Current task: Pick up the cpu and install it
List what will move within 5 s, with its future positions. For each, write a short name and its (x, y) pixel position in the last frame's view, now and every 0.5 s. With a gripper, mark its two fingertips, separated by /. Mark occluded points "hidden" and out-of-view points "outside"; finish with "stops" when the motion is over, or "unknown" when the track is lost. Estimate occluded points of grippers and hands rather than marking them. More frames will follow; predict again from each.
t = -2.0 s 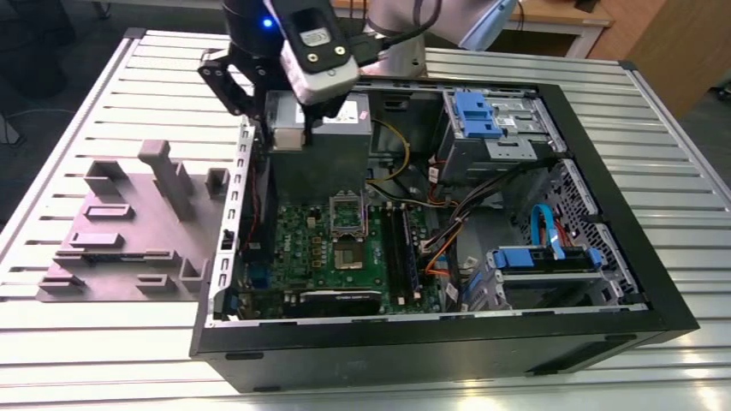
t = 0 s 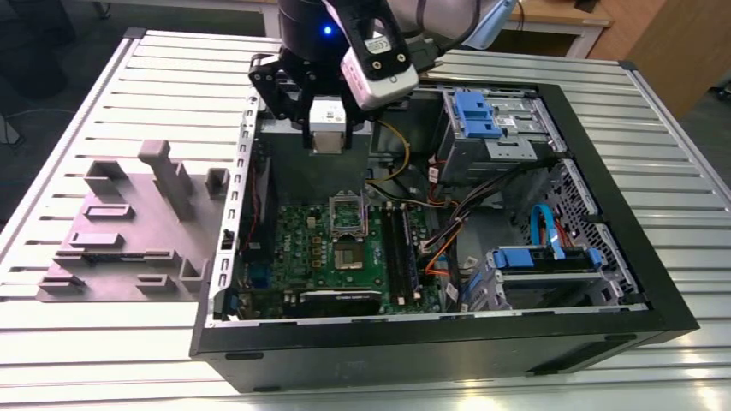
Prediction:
square silver CPU: (328, 143) (328, 144) (328, 146) (327, 150) (327, 153) (327, 155) (327, 159) stops
gripper: (347, 148)/(312, 149) (347, 149)/(312, 149) (347, 153)/(312, 153) (347, 159)/(312, 160) (347, 160)/(312, 160) (347, 162)/(312, 162) (347, 165)/(312, 165) stops

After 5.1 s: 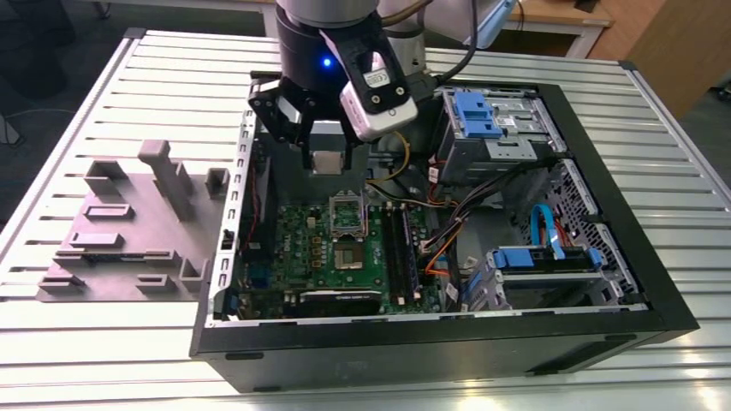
square silver CPU: (327, 163) (328, 163) (334, 163) (340, 164) (346, 164) (346, 166) stops
gripper: (347, 169)/(313, 169) (348, 169)/(314, 169) (353, 169)/(319, 170) (359, 170)/(325, 170) (366, 170)/(332, 170) (367, 170)/(333, 171) (367, 172)/(333, 172) stops

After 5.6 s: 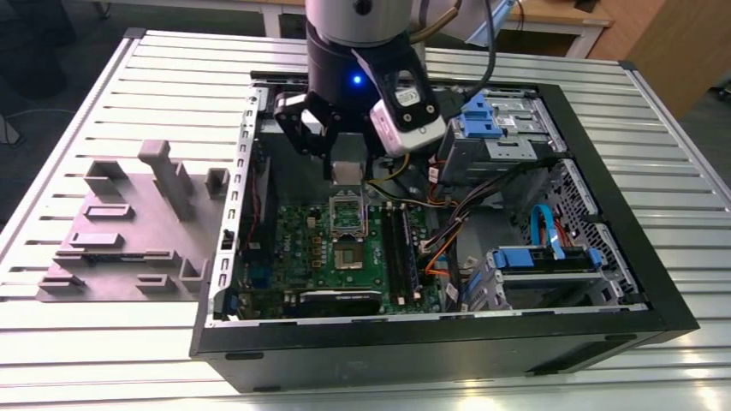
square silver CPU: (347, 172) (347, 175) (347, 177) (347, 179) (347, 182) (347, 184) stops
gripper: (367, 179)/(333, 179) (366, 180)/(333, 181) (366, 182)/(333, 183) (366, 185)/(333, 186) (365, 189)/(333, 190) (365, 192)/(333, 192) stops

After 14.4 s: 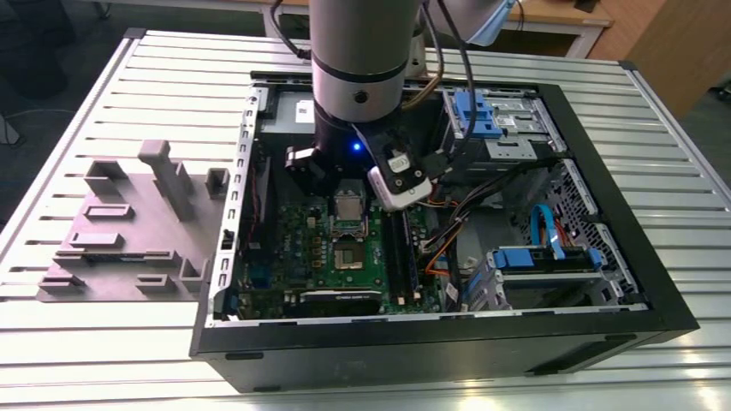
square silver CPU: (348, 209) (348, 213) (348, 217) (348, 222) (347, 226) stops
gripper: (367, 214)/(337, 215) (367, 218)/(337, 219) (367, 222)/(337, 223) (367, 226)/(337, 227) (366, 230)/(337, 231) stops

